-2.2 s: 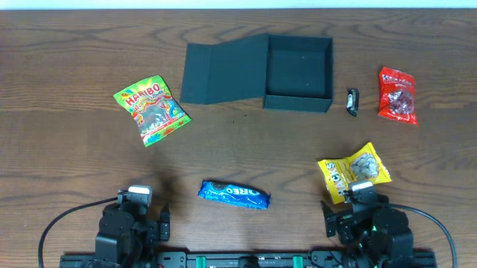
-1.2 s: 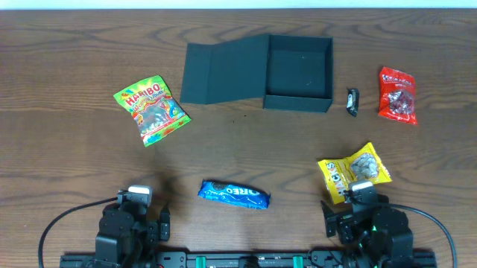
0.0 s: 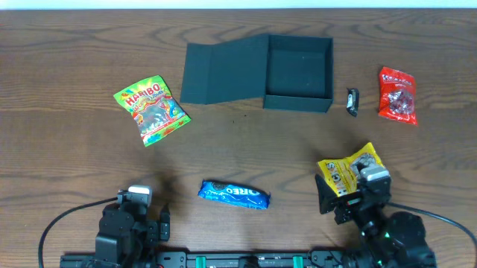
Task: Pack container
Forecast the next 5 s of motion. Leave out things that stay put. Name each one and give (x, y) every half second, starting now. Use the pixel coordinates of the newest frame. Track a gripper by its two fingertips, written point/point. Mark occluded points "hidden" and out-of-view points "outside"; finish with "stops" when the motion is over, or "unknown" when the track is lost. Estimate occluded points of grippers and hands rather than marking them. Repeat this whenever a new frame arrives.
robot's right gripper: (318, 176)/(357, 165) (314, 179)/(348, 170) (309, 149)/(347, 145) (304, 120)/(340, 119) (344, 100)/(382, 112) (341, 95)/(377, 104) (381, 103)/(416, 117) (347, 95)/(381, 104) (331, 79)/(365, 90) (326, 101)/(359, 111) (299, 119)/(331, 127)

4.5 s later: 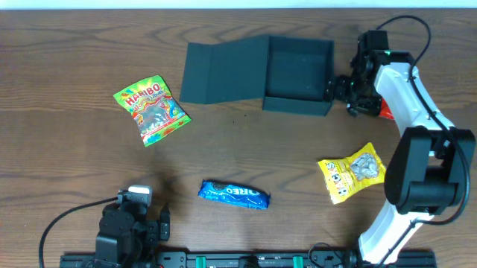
dark green box with hinged lid: (259, 74) (259, 80) (258, 86) (258, 86) (258, 86) stops
robot's left gripper: (128, 201)/(165, 205) (128, 201)/(165, 205) (128, 201)/(165, 205) (128, 188)/(167, 193) (142, 170)/(180, 179) (172, 133)/(206, 143) (219, 128)/(243, 122) (252, 125)/(280, 120) (255, 118)/(282, 112) (253, 116)/(279, 110) (254, 98)/(283, 93)
robot's right gripper: (326, 101)/(359, 111) (299, 119)/(331, 127) (293, 122)/(325, 127) (294, 122)/(326, 126) (295, 122)/(328, 126) (295, 121)/(328, 124) (301, 97)/(335, 100) (331, 48)/(368, 51) (329, 59)/(364, 61) (328, 84)/(363, 85) (320, 104)/(354, 106)

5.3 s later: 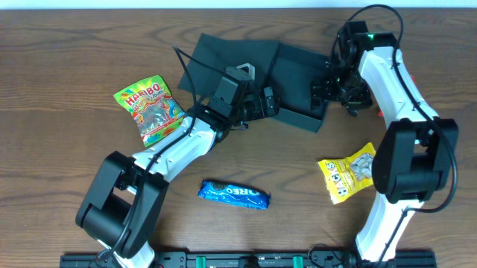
robot's left gripper: (251, 104)/(279, 98) (244, 107)/(273, 102) (240, 104)/(269, 99) (230, 99)/(258, 92) (230, 83)/(258, 77) (221, 80)/(249, 74) (220, 84)/(249, 77) (203, 101)/(234, 94) (192, 98)/(220, 87) (185, 86)/(213, 74) (184, 85)/(212, 74)
robot's right gripper: (314, 107)/(348, 108) (312, 108)/(347, 109) (309, 117)/(344, 117) (304, 127)/(338, 124) (266, 145)/(298, 135) (250, 146)/(283, 136) (264, 129)/(301, 114) (345, 90)/(387, 89) (339, 102)/(376, 103) (338, 94)/(375, 94) (328, 105)/(363, 105)

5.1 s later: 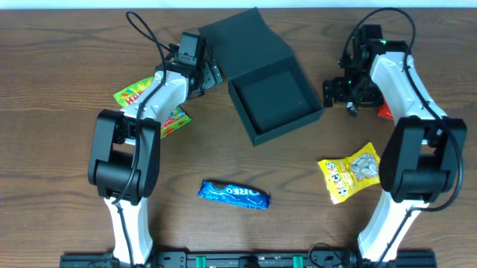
robot's left gripper: (184, 85)/(212, 74) (188, 79)/(216, 68) (188, 79)/(216, 68) (184, 89)/(213, 79) (172, 86)/(204, 75) (142, 107)/(183, 100) (129, 128)/(172, 121) (127, 136)/(170, 130) stops
robot's right gripper: (326, 106)/(360, 105) (313, 112)/(347, 109) (294, 122)/(327, 116) (303, 114)/(336, 111) (306, 105)/(341, 102) (342, 103)/(381, 104) (403, 92)/(444, 104) (396, 89)/(434, 96) (383, 98)/(417, 105) stops

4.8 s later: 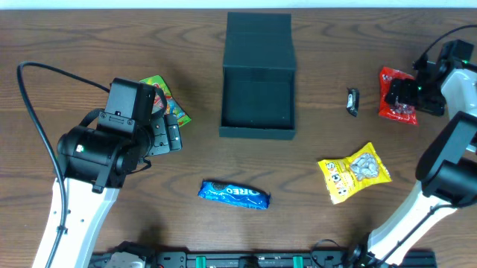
red candy bag: (397, 95) (398, 95) (398, 94) (407, 85) (383, 72) (301, 73) (252, 82) (243, 91) (242, 98) (242, 103) (242, 103)
robot's right gripper: (387, 99)/(420, 108) (388, 101)/(415, 108) (397, 104)/(404, 106) (399, 105)/(402, 106) (391, 78)/(395, 80) (292, 82)/(296, 83) (246, 95)/(250, 96) (245, 106)/(248, 107) (241, 108)/(245, 109) (232, 104)/(255, 108) (268, 101)/(312, 102)

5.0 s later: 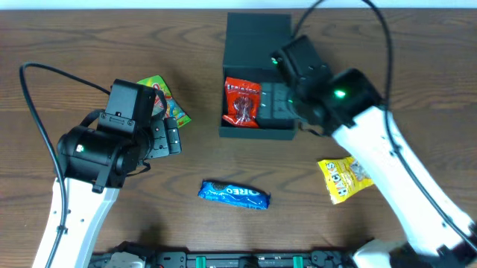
yellow candy bag: (354, 173) (354, 173) (354, 173) (354, 173) (354, 173) (354, 173) (354, 173) (357, 172) (358, 171) (343, 134) (303, 112)
robot's right gripper: (268, 101)/(312, 102) (325, 138)/(367, 160) (340, 138)/(364, 171) (355, 130)/(371, 164) (343, 148)/(358, 180) (355, 153)/(368, 186) (354, 156)/(366, 186) (360, 168)/(362, 173) (361, 167)/(361, 168) (352, 123)/(352, 123) (298, 101)/(298, 101)

